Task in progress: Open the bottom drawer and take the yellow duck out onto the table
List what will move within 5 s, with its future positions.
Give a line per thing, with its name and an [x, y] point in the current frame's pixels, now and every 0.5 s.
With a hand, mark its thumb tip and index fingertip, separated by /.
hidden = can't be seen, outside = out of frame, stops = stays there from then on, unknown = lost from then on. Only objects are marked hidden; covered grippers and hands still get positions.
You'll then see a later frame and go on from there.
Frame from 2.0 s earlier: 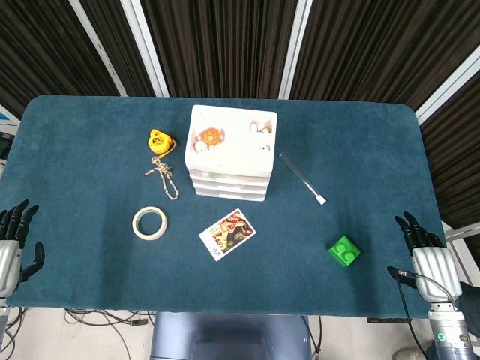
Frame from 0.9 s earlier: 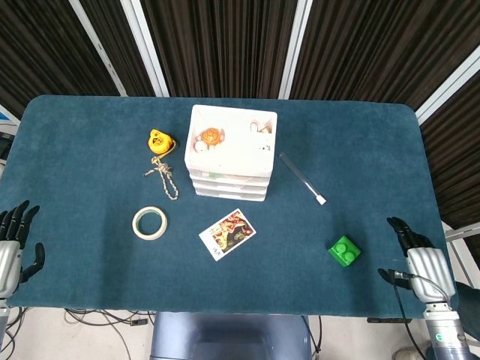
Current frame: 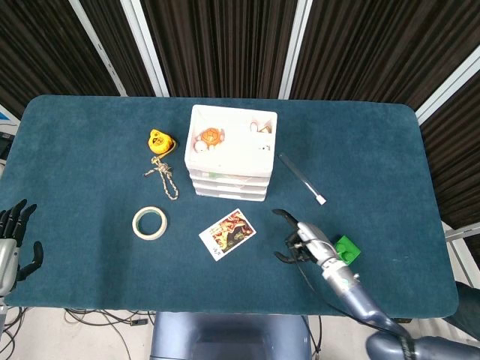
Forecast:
picture postcard: [227, 235] [227, 235] [227, 235] [227, 233] [221, 233] [218, 233] [215, 234] [214, 233] [213, 231] [211, 231] [207, 240]
right robot hand: [275, 253]/[273, 211] [240, 239]/[239, 208] [236, 229]/[235, 200] [233, 223]/[232, 197] [227, 223]/[229, 196] [224, 222]/[226, 196] [221, 223]/[223, 196] [218, 221]/[221, 196] [216, 220]/[219, 195] [215, 221]/[215, 197] [211, 230]/[207, 210]

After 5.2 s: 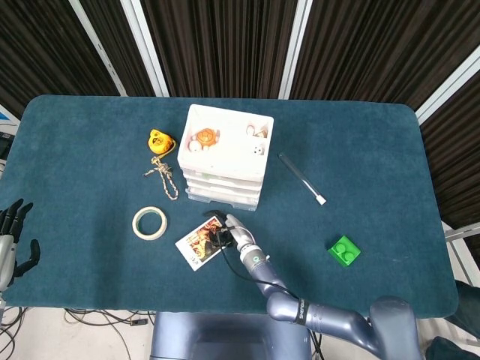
small yellow duck: hidden hidden hidden hidden hidden hidden [222, 192] [222, 196] [222, 203] [221, 211] [221, 214]
clear plastic drawer: [225, 182] [225, 182] [225, 182] [225, 182] [225, 182] [225, 184] [223, 191] [223, 196] [223, 203] [222, 209] [222, 211]
right robot hand: [210, 233]/[204, 214] [217, 236]/[210, 216] [226, 226]/[220, 200] [234, 219]/[229, 195] [233, 223]/[228, 198] [227, 225]/[222, 200] [226, 229]/[218, 208] [226, 232]/[217, 214] [227, 238]/[219, 221] [227, 244]/[219, 227] [229, 248]/[219, 225]

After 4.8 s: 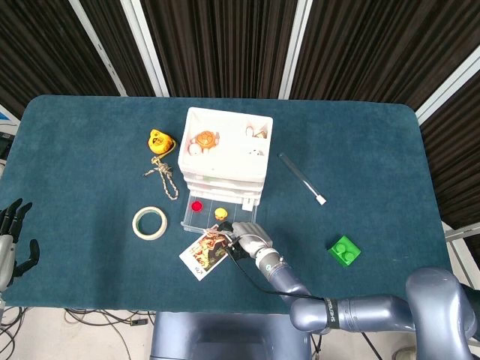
right robot hand: [227, 247]/[218, 229] [232, 250]/[221, 218] [229, 227]/[221, 193] [223, 218]/[213, 190] [221, 228]/[208, 199] [221, 233]/[206, 206] [221, 233]/[207, 209] [221, 229]/[209, 209] [221, 226]/[209, 210] stops

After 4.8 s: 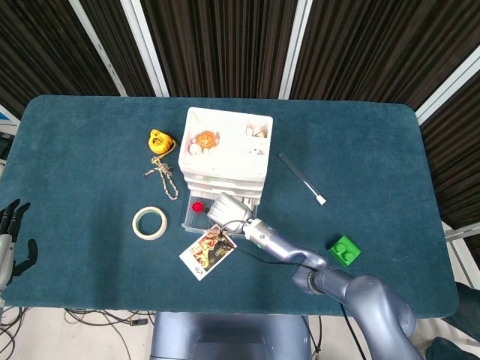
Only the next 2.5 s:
right robot hand: [221, 225]/[209, 211] [223, 221]/[210, 207] [257, 223]/[243, 210] [274, 228]/[262, 217] [278, 232]/[263, 216] [285, 237]/[267, 202]

